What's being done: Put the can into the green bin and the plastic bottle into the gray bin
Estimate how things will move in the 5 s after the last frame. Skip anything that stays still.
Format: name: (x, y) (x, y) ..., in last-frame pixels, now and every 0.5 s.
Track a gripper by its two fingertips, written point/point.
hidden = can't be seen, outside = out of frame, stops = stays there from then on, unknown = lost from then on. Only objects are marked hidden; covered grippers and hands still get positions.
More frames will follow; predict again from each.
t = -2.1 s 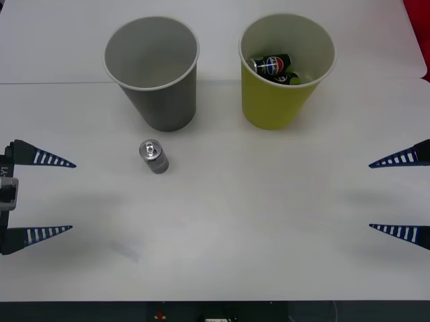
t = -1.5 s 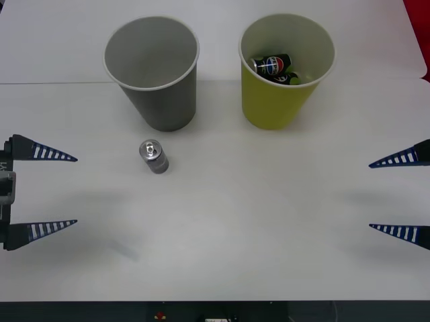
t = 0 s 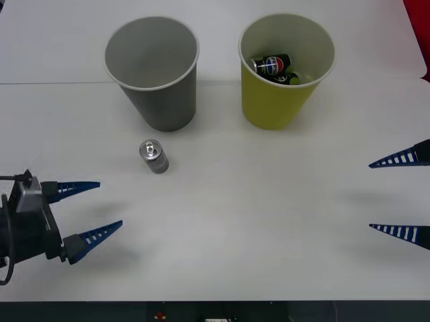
silver and black drink can: (154, 156) (154, 156) (154, 156) (154, 156) (154, 156) (154, 157) (154, 157) (149, 157) (135, 153) (128, 148) (134, 137)
robot's left gripper: (119, 223)/(98, 187) (134, 202)/(106, 178) (151, 191)/(121, 173) (159, 180)/(130, 161) (168, 169)/(139, 151) (178, 160)/(149, 143) (168, 153)/(160, 149) (162, 151)/(160, 150) (150, 151)/(149, 149) (136, 149)/(135, 147) (149, 140)/(147, 139)

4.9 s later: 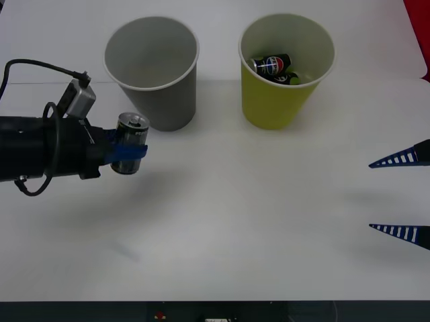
silver and black drink can: (130, 144) (147, 119) (181, 80) (231, 35) (270, 25) (287, 31) (282, 66) (287, 74) stops
robot's left gripper: (144, 144)/(143, 142) (160, 120)/(158, 118) (194, 79)/(192, 77) (239, 36)/(236, 34) (275, 21)/(273, 19) (293, 27)/(291, 25) (306, 38)/(282, 13) (296, 44)/(268, 7) (250, 64)/(231, 21) (173, 119)/(167, 69) (111, 167)/(109, 114)

